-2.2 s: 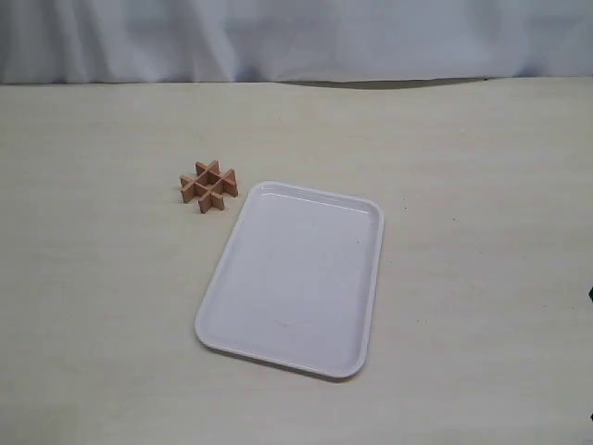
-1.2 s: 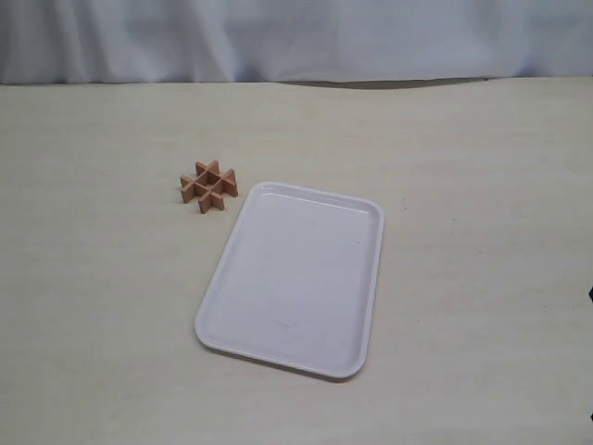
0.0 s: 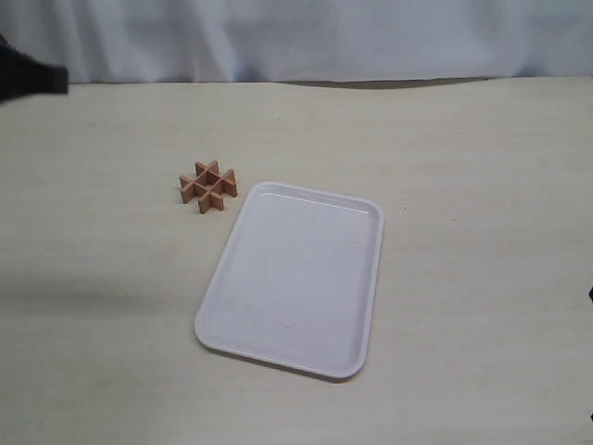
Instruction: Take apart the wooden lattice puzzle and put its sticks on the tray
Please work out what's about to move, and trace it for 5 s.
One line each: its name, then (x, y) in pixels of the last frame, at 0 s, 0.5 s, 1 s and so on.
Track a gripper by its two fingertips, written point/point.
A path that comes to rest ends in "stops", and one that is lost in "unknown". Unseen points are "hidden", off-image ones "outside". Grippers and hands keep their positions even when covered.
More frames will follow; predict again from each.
notched wooden stick: (200, 182) (200, 182) (200, 182) (201, 181) (204, 180) (207, 179) (225, 184) (264, 197) (294, 232) (286, 236) (286, 236)
robot's left gripper: outside (136, 187)/(136, 187) (173, 219)/(173, 219) (158, 202)/(184, 219) (165, 200)/(185, 212) (186, 206)/(189, 208) (185, 189)/(188, 191) (229, 212)/(231, 214) (270, 237)/(273, 242) (249, 188)/(271, 216) (180, 206)/(193, 215)

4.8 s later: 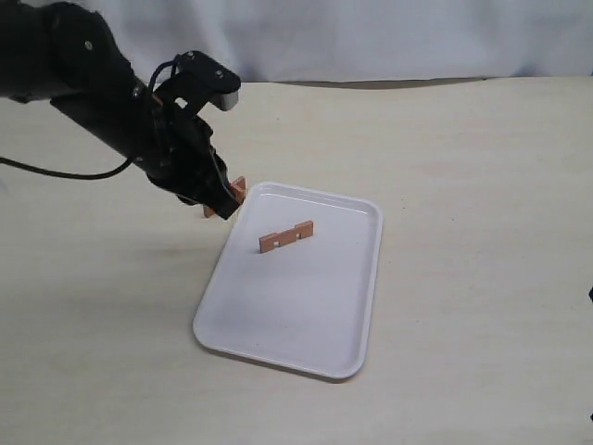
notched wooden stick: (225, 197) (225, 197) (225, 197) (225, 197) (225, 197) (225, 197) (224, 195) (224, 194) (230, 194) (255, 209) (274, 230)
robot's left gripper: (210, 189)/(223, 200) (170, 199)/(183, 207) (169, 193)/(198, 209) (170, 205)/(198, 220) (180, 217)/(198, 227) (179, 211)/(198, 222) (200, 205)/(218, 217) (200, 212)/(216, 223) (206, 211)/(210, 214) (211, 197)/(215, 199) (250, 236)/(253, 240)

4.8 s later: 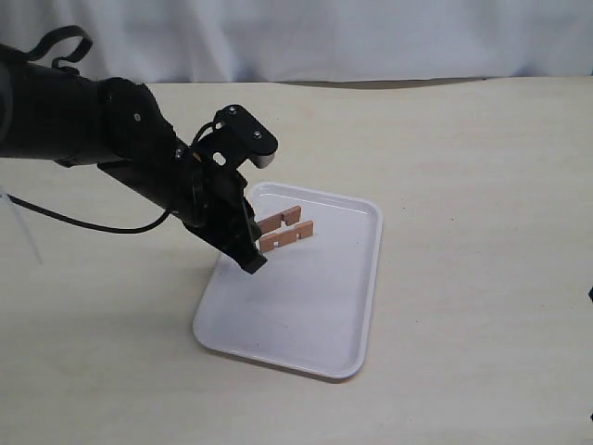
notched wooden stick: (273, 222) (275, 240) (272, 253) stops
robot's left gripper: (246, 236)/(249, 239) (246, 221)/(260, 237) (236, 185)/(273, 220) (174, 164)/(220, 184) (168, 179)/(227, 202) (172, 178)/(231, 201) (181, 184)/(239, 209) (181, 188)/(238, 213) (181, 188)/(238, 212) (186, 190)/(233, 210) (187, 185)/(234, 206)

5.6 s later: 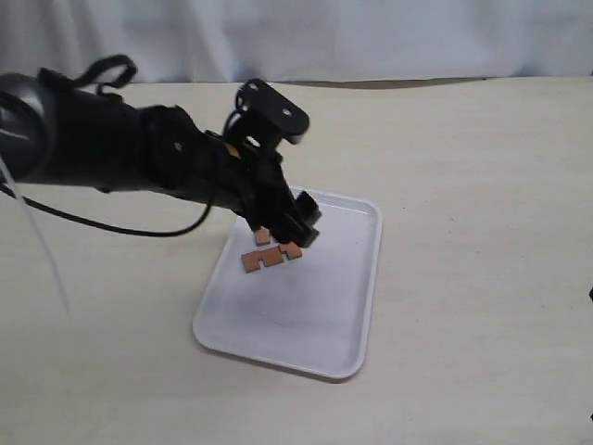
notched wooden stick: hidden (226, 184) (226, 184) hidden (226, 184) (221, 189) (216, 193) (216, 191) stops
robot's left gripper: (263, 177)/(309, 215) (308, 215)/(347, 263) (306, 211)/(351, 266) (285, 166)/(335, 217) (191, 157)/(247, 174) (200, 171)/(238, 181) (214, 185)/(223, 188) (222, 173)/(222, 173) (206, 170)/(234, 181) (199, 176)/(232, 189) (213, 181)/(217, 183)

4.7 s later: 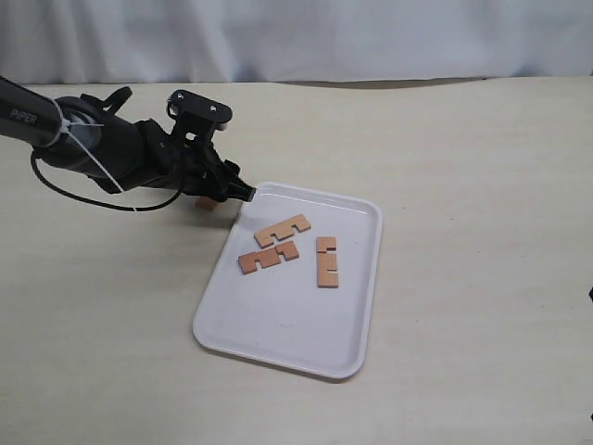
notched wooden stick: (216, 191) (212, 186) (209, 180) (208, 178) hidden hidden hidden hidden hidden hidden hidden
robot's left gripper: (199, 176)/(231, 188) (216, 183)/(216, 183) (217, 162)/(219, 163) (173, 163)/(229, 174) (172, 178)/(228, 181) (198, 169)/(264, 174) (183, 171)/(251, 173) (182, 178)/(251, 177) (174, 183)/(243, 179) (190, 176)/(257, 169) (182, 177)/(250, 167)

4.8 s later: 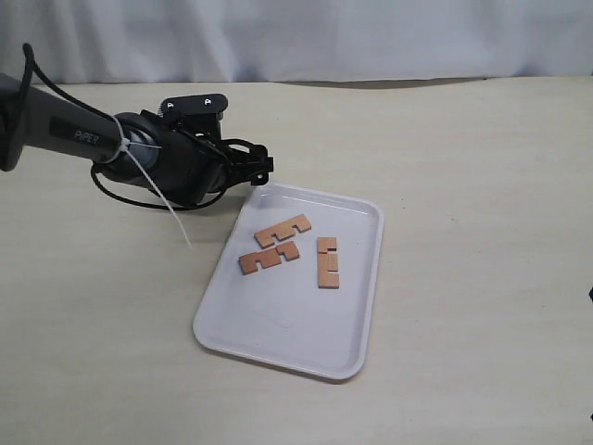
notched wooden stick: hidden hidden hidden (208, 184) (208, 184) (208, 184) (208, 184) (208, 184) (209, 185) (217, 159) (273, 192)
robot's left gripper: (183, 176)/(251, 168) (179, 181)/(246, 170) (216, 175)/(217, 175) (242, 158)/(242, 158) (222, 153)/(222, 153) (207, 153)/(235, 179) (209, 161)/(238, 183) (211, 173)/(236, 191) (213, 175)/(227, 184) (219, 132)/(234, 141) (289, 173)/(306, 186)

